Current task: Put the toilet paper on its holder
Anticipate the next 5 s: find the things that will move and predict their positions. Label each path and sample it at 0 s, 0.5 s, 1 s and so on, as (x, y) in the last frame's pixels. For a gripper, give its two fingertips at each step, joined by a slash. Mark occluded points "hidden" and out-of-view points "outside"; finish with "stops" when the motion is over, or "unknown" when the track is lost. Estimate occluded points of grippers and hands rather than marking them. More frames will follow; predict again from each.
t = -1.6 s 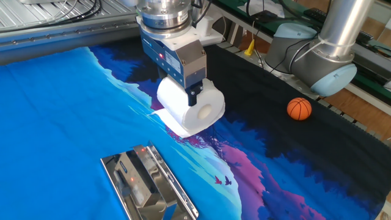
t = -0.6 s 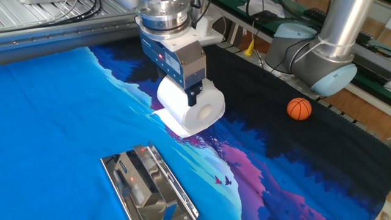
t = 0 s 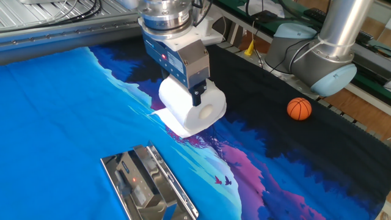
robot gripper: (196, 105)/(166, 79) (198, 105)/(168, 79) (200, 106)/(169, 79) (199, 107)/(169, 81) (198, 108)/(169, 83) (197, 109)/(169, 85) (195, 107)/(171, 86) (196, 108)/(172, 87) (198, 108)/(174, 87) (200, 106)/(175, 85) (201, 106)/(176, 85)

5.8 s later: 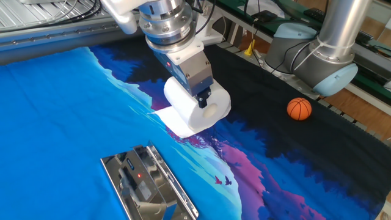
robot gripper: (203, 107)/(178, 86) (202, 107)/(177, 86) (202, 106)/(177, 85) (199, 110)/(175, 88) (198, 113)/(173, 91) (201, 112)/(176, 89) (203, 110)/(178, 88) (203, 114)/(178, 91) (202, 117)/(178, 94) (201, 120)/(177, 97) (201, 123)/(177, 99)

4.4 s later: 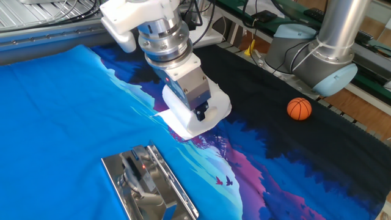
white toilet paper roll: (196, 106) (196, 107) (197, 102) (196, 93) (193, 88) (188, 87) (183, 86) (177, 87) (170, 87) (156, 91) (138, 95)
robot gripper: (201, 120)/(177, 97) (201, 122)/(177, 99) (202, 117)/(178, 93) (199, 105)/(177, 80) (195, 100)/(174, 73) (189, 100)/(170, 71) (184, 100)/(165, 70) (179, 101)/(159, 70) (175, 103)/(154, 69) (160, 106)/(140, 72) (142, 110)/(122, 75)

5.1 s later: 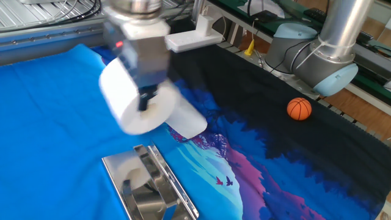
white toilet paper roll: (138, 95) (122, 114) (127, 119) (123, 120) (119, 122) (113, 119) (109, 118) (113, 122) (117, 127) (121, 128) (125, 127)
robot gripper: (142, 110)/(122, 75) (125, 131)/(108, 95) (128, 135)/(112, 99) (123, 137)/(109, 101) (117, 139)/(106, 103) (112, 137)/(101, 100) (110, 137)/(98, 100) (113, 141)/(101, 103) (116, 145)/(105, 107) (120, 147)/(108, 108) (124, 147)/(112, 108)

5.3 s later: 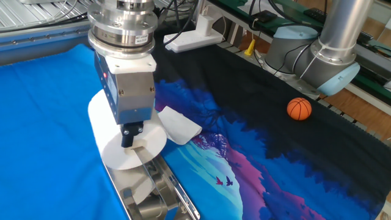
white toilet paper roll: (127, 127) (130, 132) (134, 139) (137, 142) (141, 147) (145, 156) (151, 167) (157, 175) (163, 177) (165, 178) (162, 181)
robot gripper: (126, 147)/(114, 108) (130, 152)/(117, 112) (134, 159)/(120, 118) (139, 163)/(123, 121) (144, 168)/(126, 125) (148, 179)/(131, 134) (155, 192)/(136, 145) (162, 200)/(142, 153) (170, 202)/(146, 155) (173, 203)/(147, 155) (170, 208)/(145, 159)

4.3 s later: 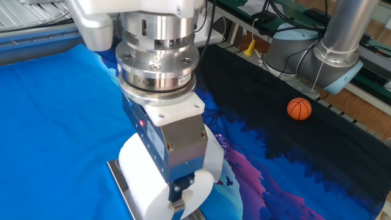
white toilet paper roll: (166, 176) (163, 180) (161, 184) (161, 186) (165, 188) (168, 187) (169, 189) (166, 193) stops
shiny metal toilet paper holder: (156, 193) (156, 193) (156, 193) (157, 194) (159, 198) (160, 200) stops
robot gripper: (174, 200)/(148, 153) (171, 206)/(146, 157) (168, 211)/(144, 161) (169, 214)/(144, 164) (180, 213)/(149, 165) (183, 212)/(151, 163) (187, 212)/(152, 164) (193, 210)/(150, 158) (194, 198)/(149, 145) (170, 172)/(132, 125) (146, 146)/(114, 105)

